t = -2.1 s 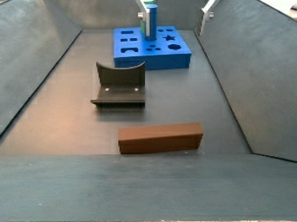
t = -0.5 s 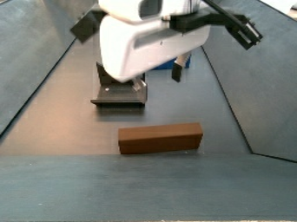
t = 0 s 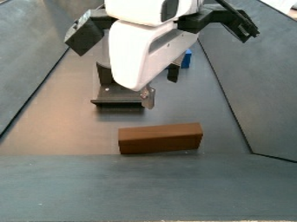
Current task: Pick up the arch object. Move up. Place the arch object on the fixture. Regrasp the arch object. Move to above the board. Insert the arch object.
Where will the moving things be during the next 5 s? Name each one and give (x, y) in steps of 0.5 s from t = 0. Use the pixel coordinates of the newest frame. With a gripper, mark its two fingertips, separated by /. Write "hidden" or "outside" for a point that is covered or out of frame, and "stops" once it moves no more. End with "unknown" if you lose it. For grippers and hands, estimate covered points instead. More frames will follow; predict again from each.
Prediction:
brown arch block: (161, 138) (161, 138) (161, 138) (161, 138) (161, 138) (161, 137) (163, 131) (169, 126) (167, 125) (168, 118) (171, 105)
gripper: (150, 104)/(171, 82) (157, 119)/(176, 94) (160, 134)/(177, 108) (159, 135)/(177, 108) (160, 144)/(177, 115) (160, 150)/(177, 122) (161, 146)/(177, 121) (166, 138)/(173, 127) (163, 136)/(170, 125) (164, 135)/(171, 123) (166, 121)/(174, 109)

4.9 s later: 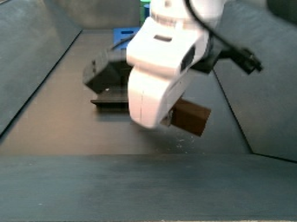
brown arch block: (171, 110) (174, 85) (176, 60) (169, 38) (143, 20) (131, 17) (124, 18) (117, 19) (118, 29) (119, 49) (119, 67)
gripper: (166, 124)/(173, 113) (167, 108)/(176, 97) (170, 82)/(179, 72) (160, 53)/(172, 46) (134, 32)/(149, 29) (120, 26)/(136, 25) (114, 23)/(132, 23) (110, 21)/(128, 22) (110, 20)/(127, 21) (112, 51)/(128, 50) (112, 75)/(127, 75)

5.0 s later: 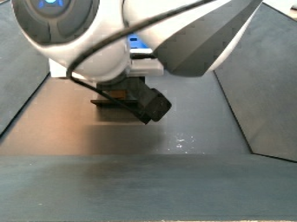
gripper: (112, 75)/(127, 75) (100, 65)/(134, 65) (95, 40)/(133, 39) (93, 7)/(131, 5) outside outside outside outside outside stops

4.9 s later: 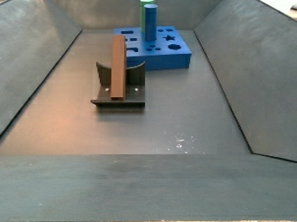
brown arch block: (119, 67) (119, 67) (119, 67) (119, 67) (119, 67) (119, 67) (119, 67) (122, 65) (126, 56) (131, 35) (136, 15)
gripper: outside outside outside outside outside (100, 1)/outside (104, 32)/(139, 29) (105, 54)/(138, 51) (118, 42)/(132, 39) (122, 14)/(137, 11) outside

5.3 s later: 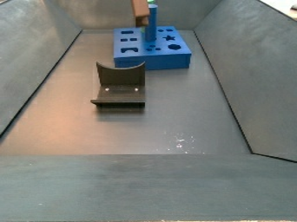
brown arch block: (139, 2) hidden hidden hidden hidden hidden (149, 0) (149, 0) (147, 1) (137, 3) (132, 11)

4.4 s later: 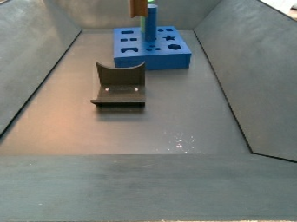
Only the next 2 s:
brown arch block: (138, 2) (133, 9) (128, 17) (132, 23) (129, 24)
gripper: outside outside outside (130, 4)/(130, 9) (126, 5)/(126, 10)

